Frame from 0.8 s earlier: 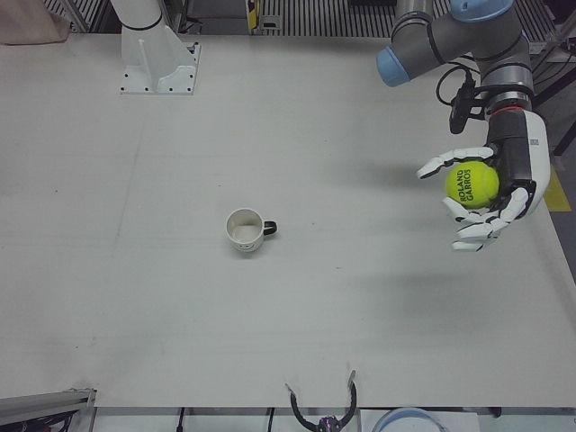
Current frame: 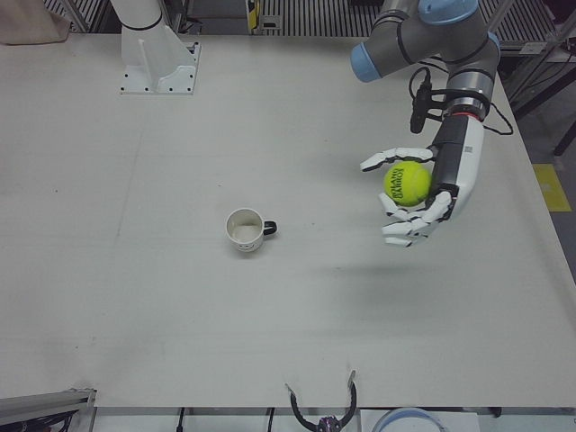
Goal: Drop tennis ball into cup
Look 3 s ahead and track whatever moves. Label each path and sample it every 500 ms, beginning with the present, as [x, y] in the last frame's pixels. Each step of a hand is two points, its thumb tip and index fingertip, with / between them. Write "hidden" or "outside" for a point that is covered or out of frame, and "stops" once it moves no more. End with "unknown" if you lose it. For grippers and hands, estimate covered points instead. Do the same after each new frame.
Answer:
yellow tennis ball: [408, 184] [338, 194] [267, 204] [251, 204] [241, 203] [244, 219] [246, 233]
robot hand: [362, 167]/[381, 195] [301, 174]/[315, 202] [241, 180]/[249, 208] [226, 180]/[233, 208] [216, 180]/[224, 206] [257, 182]/[259, 234] [292, 185]/[291, 258]

